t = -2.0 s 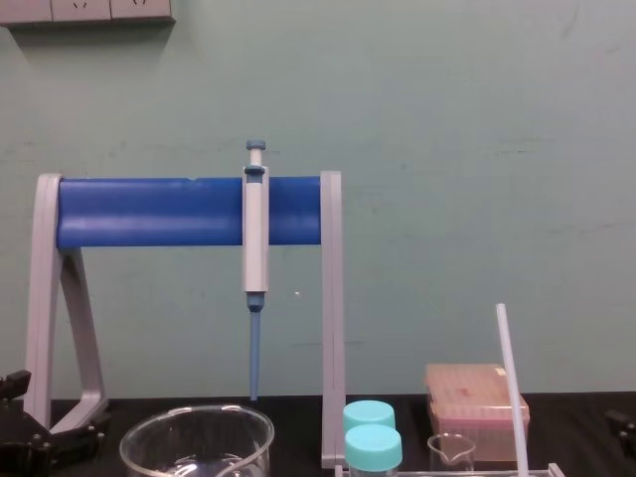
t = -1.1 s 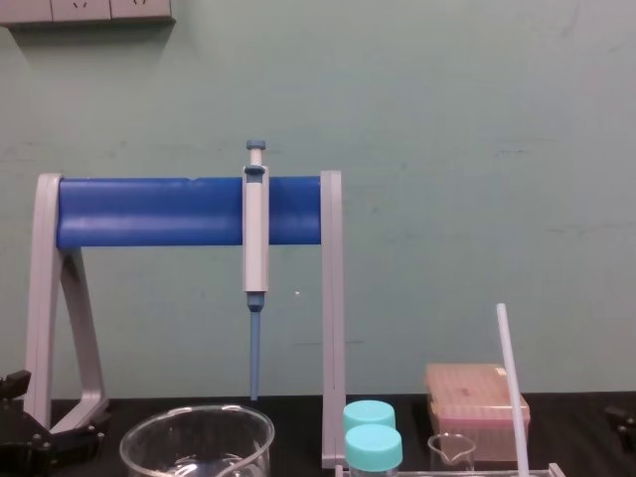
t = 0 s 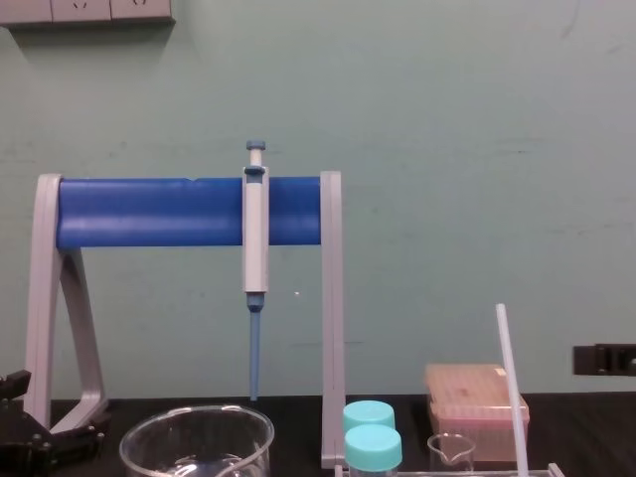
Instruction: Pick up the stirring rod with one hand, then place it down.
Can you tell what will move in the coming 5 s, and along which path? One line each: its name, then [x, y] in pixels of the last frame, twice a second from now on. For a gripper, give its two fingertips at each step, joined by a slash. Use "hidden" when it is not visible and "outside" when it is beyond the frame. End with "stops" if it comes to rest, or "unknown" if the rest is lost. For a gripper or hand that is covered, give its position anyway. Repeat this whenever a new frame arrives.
white stirring rod: [520, 442] [520, 442] [520, 442] [520, 442] [520, 442] [520, 438] [519, 428] [519, 418] [529, 354] [542, 296] [559, 247]
right gripper: [634, 373]/[575, 360] [579, 376]/[520, 363] [550, 389]/[492, 372] [532, 392]/[476, 375] [509, 390]/[471, 378] [494, 383]/[472, 376] [492, 372]/[478, 367] [490, 361]/[485, 359] [496, 299]/[491, 297] [507, 242]/[503, 242] [526, 194]/[523, 195]

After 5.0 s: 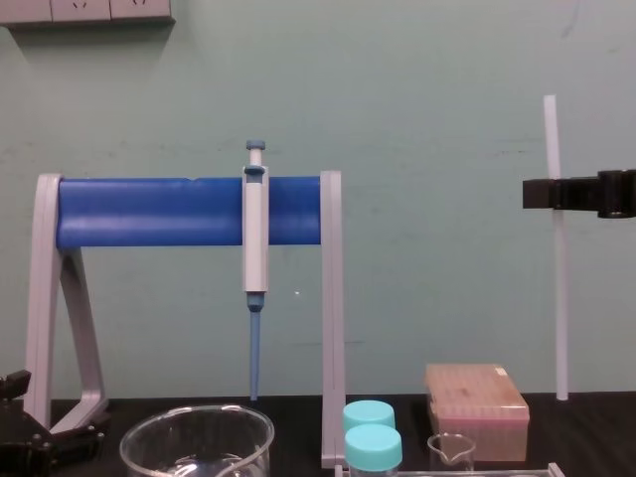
white stirring rod: [559, 247] [558, 250] [558, 252] [558, 252] [558, 252] [558, 252] [558, 252] [555, 244] [546, 257] [530, 294] [522, 325]
right gripper: [526, 194]/[523, 195] [524, 197]/[521, 198] [523, 199]/[520, 199] [523, 199]/[520, 199] [523, 199]/[520, 199] [523, 199]/[520, 199] [523, 199]/[520, 199] [521, 191]/[518, 191] [515, 204]/[513, 203] [498, 240]/[499, 238] [489, 271]/[492, 268]

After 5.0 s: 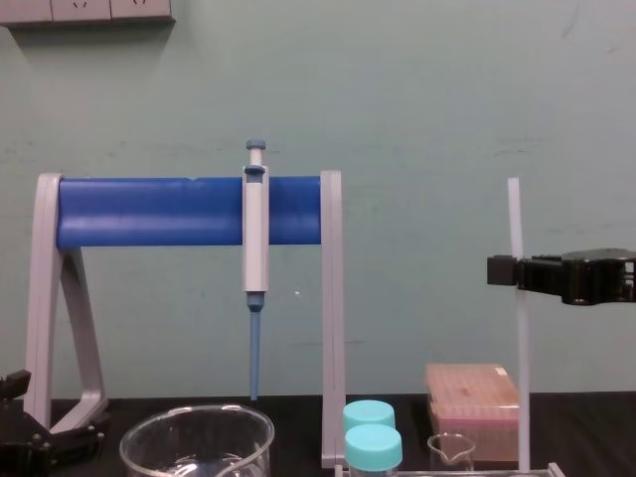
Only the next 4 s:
white stirring rod: [522, 325] [532, 354] [528, 364] [522, 384] [523, 406] [526, 422] [528, 422] [524, 424] [521, 439]
right gripper: [489, 271]/[492, 268] [500, 300]/[504, 296] [496, 311]/[500, 307] [489, 333]/[493, 328] [489, 357]/[494, 351] [490, 375]/[498, 366] [483, 379]/[506, 362] [483, 379]/[521, 353] [532, 338]/[580, 315]

